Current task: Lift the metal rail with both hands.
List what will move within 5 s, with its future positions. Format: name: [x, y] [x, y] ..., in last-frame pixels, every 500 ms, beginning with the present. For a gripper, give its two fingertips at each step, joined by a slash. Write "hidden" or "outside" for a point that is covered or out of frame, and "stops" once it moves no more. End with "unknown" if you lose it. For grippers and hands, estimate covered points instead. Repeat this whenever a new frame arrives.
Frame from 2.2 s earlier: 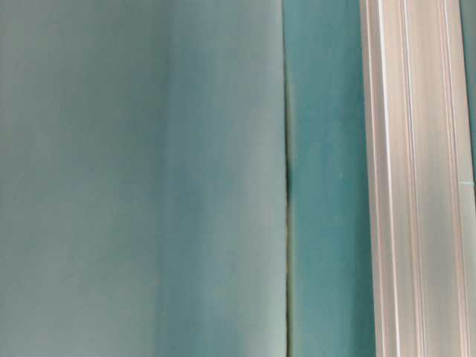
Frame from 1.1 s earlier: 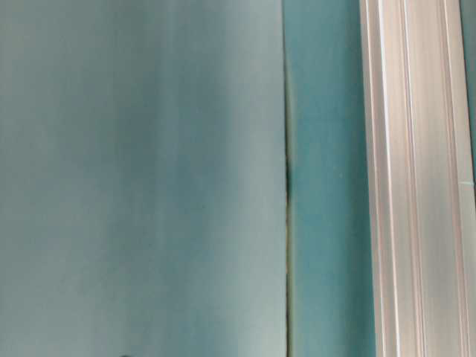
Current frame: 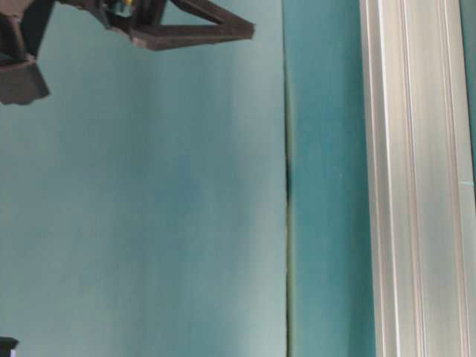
silver metal rail: [421, 181] [421, 181] [421, 181] [421, 181] [421, 181] [420, 180] [407, 179] [331, 177] [195, 175] [80, 175] [0, 174]
right gripper: [254, 28]/[251, 33] [302, 24]/[298, 28] [346, 22]/[342, 26] [389, 19]/[384, 23] [401, 17]/[396, 21] [402, 7]/[396, 12] [389, 0]/[384, 6] [312, 0]/[312, 3] [172, 0]/[179, 2] outside outside

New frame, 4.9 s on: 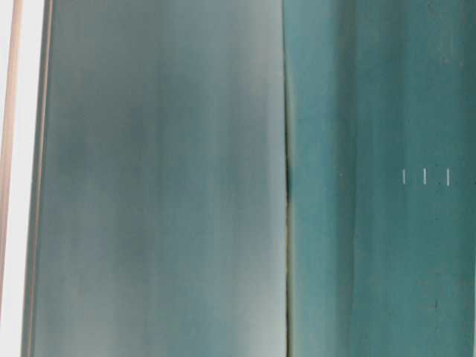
silver metal rail: [0, 174] [0, 173] hidden [3, 169] [146, 168] [285, 166] [348, 174] [409, 182] [419, 178] stops
left gripper: outside outside outside outside outside [274, 356]/[271, 351] [336, 356]/[332, 354] [396, 356]/[391, 356] [405, 356]/[399, 356] stops

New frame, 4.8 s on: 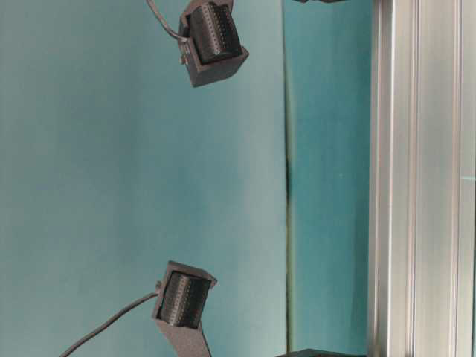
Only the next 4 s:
right gripper: outside outside [408, 0]/[386, 11] [205, 7]/[199, 13] outside outside outside outside outside
left gripper: [409, 356]/[402, 356] [409, 356]/[394, 356] [403, 356]/[381, 356] outside outside outside outside outside outside

